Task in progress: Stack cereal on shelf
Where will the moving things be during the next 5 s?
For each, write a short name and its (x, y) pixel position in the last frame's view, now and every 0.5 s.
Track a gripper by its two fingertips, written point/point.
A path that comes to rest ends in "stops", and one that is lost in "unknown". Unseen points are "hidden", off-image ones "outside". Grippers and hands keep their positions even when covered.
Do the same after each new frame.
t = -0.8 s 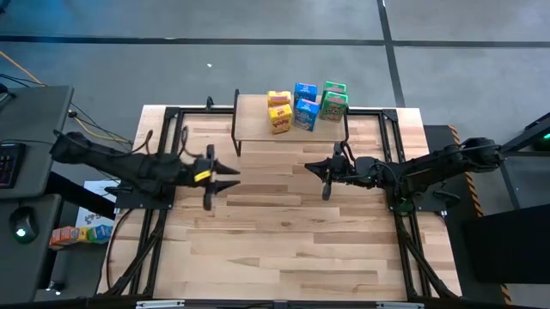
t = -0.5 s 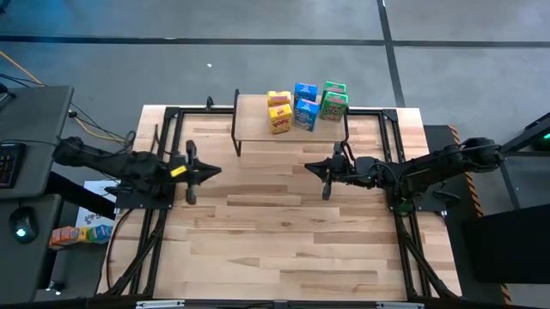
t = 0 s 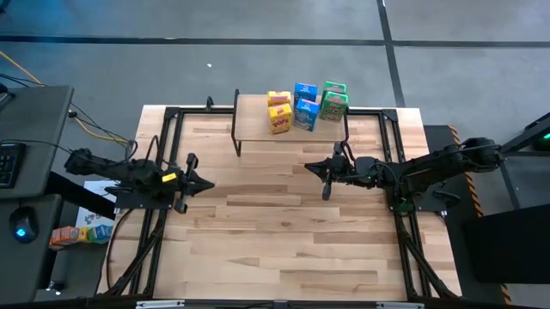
robot's right gripper: (305, 165)/(305, 165) (314, 172)/(314, 172) (340, 172)/(340, 172) (342, 186)/(342, 186) stops

